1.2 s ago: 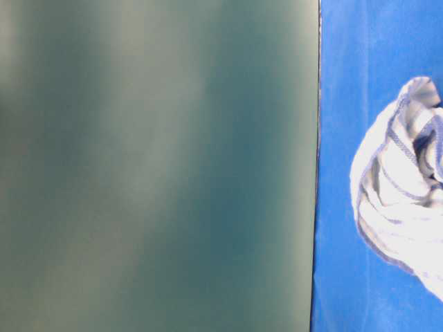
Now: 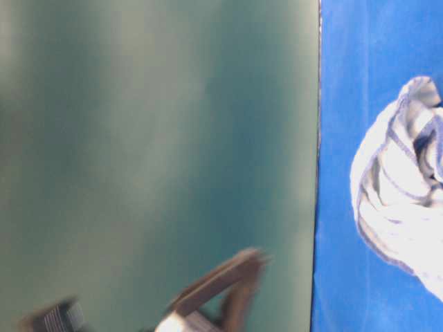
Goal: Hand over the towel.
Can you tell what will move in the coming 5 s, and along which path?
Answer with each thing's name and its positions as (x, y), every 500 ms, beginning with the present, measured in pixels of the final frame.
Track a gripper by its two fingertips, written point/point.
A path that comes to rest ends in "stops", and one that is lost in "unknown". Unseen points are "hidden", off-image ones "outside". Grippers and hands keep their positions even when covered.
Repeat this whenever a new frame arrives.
white towel with blue stripes: (406, 188) (405, 188) (404, 188) (312, 216) (178, 224) (191, 238) (192, 236) (187, 260) (180, 291) (180, 300) (203, 234)
left gripper: (256, 252)/(268, 259) (317, 244)/(323, 249) (379, 236)/(377, 239) (221, 247)/(219, 250) (27, 306)/(30, 310) (31, 301)/(34, 304) (30, 299)/(33, 303) (24, 304)/(28, 308) (17, 312)/(20, 315) stops
right gripper: outside outside outside outside outside outside (100, 76)/(127, 95) (122, 160)/(136, 162) (150, 267)/(146, 247) (162, 306)/(153, 286) (133, 221)/(132, 210)

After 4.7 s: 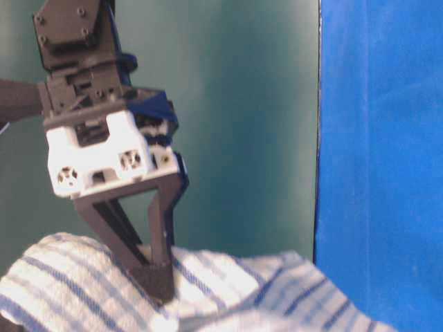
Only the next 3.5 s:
white towel with blue stripes: (183, 297) (218, 187) (279, 173) (327, 169) (357, 181) (387, 192) (399, 196) (399, 196)
left gripper: (14, 311)/(19, 315) (15, 313)/(24, 315) (20, 314)/(28, 316) (24, 315)/(32, 317) (28, 315)/(36, 317) (32, 315)/(40, 317) (37, 317)/(45, 319) (43, 319)/(52, 321)
right gripper: (162, 302)/(155, 287) (111, 162)/(115, 152) (196, 160)/(194, 150) (257, 160)/(253, 151) (285, 163)/(284, 154) (313, 165)/(316, 158) (235, 122)/(246, 124) (92, 52)/(115, 67)

